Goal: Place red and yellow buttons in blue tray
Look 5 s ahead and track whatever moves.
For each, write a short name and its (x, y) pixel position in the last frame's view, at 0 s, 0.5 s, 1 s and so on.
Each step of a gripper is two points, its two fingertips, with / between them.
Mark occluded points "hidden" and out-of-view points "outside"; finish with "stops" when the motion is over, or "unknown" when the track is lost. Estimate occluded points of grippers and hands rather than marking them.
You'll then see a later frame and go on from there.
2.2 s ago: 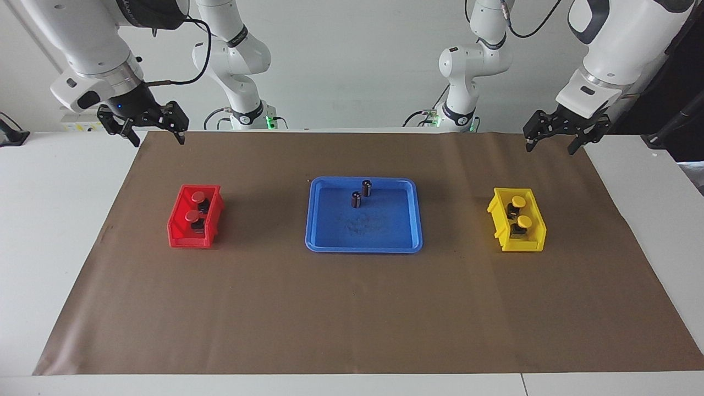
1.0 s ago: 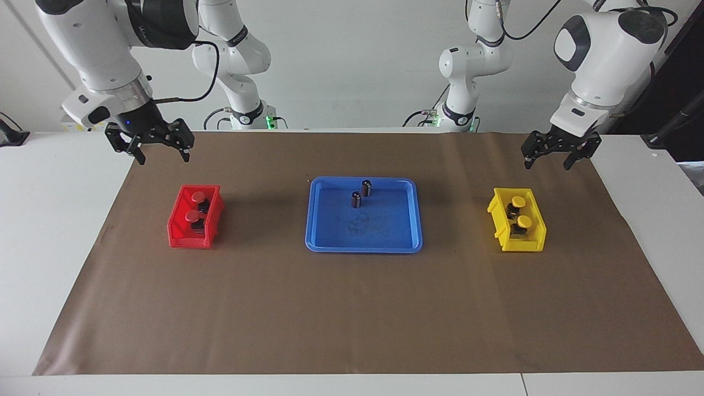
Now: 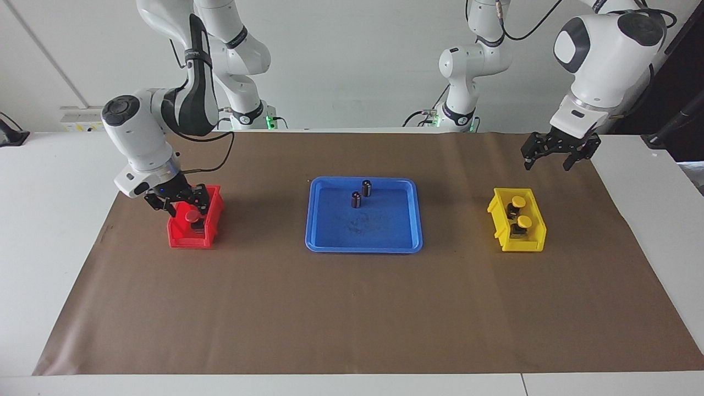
red push button: (195, 219) (195, 219) (195, 219) (195, 219) (228, 206) (329, 210) (351, 221) (357, 225) stops
yellow push button: (520, 225) (520, 225) (520, 225) (520, 225) (520, 225) (520, 225) (520, 225) (530, 222) (495, 214) (412, 212) (387, 218)
robot's left gripper: (530, 168)/(566, 168) (530, 168)/(566, 168) (530, 168)/(566, 168) (530, 168)/(566, 168) (530, 168)/(566, 168) (530, 198)/(558, 197) (519, 222)/(540, 221) (517, 225)/(530, 224) (513, 205)/(527, 201) (405, 210)/(417, 207) (377, 219)/(389, 216)
robot's right gripper: (175, 215)/(203, 213) (175, 218)/(200, 215) (181, 218)/(203, 216) (186, 215)/(200, 214) (190, 194)/(206, 192) (327, 204)/(342, 205) (351, 219)/(365, 220) (345, 220)/(365, 222) (229, 190)/(266, 191) (174, 187)/(203, 184) (182, 200)/(206, 198)

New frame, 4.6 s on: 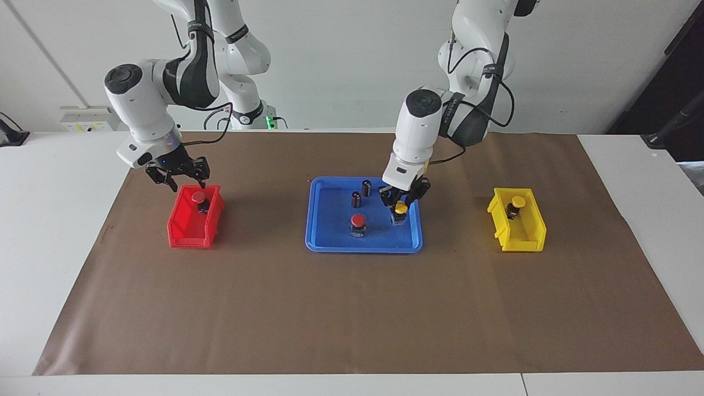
red push button: (200, 201) (200, 201) (200, 201) (200, 201) (197, 197) (239, 204) (325, 226) stops
yellow push button: (399, 213) (384, 219) stops
yellow push button: (515, 207) (515, 207) (515, 207) (515, 207) (515, 207) (515, 207) (517, 207) (527, 213) (476, 214) (425, 216) (407, 218)
robot's left gripper: (394, 211)/(406, 208) (376, 219)/(390, 216) (405, 195)/(435, 190) (526, 205)/(558, 203) (521, 204)/(542, 203) (511, 206)/(530, 205) (509, 205)/(525, 204) (533, 206)/(547, 204) (429, 205)/(443, 202) (403, 215)/(416, 212) (398, 219)/(417, 215)
robot's right gripper: (177, 190)/(203, 187) (184, 201)/(207, 199) (187, 202)/(208, 200) (191, 202)/(210, 199) (188, 199)/(201, 196) (255, 203)/(270, 201) (318, 224)/(332, 224) (316, 226)/(329, 226) (298, 224)/(329, 225) (201, 179)/(238, 184) (134, 139)/(172, 141)

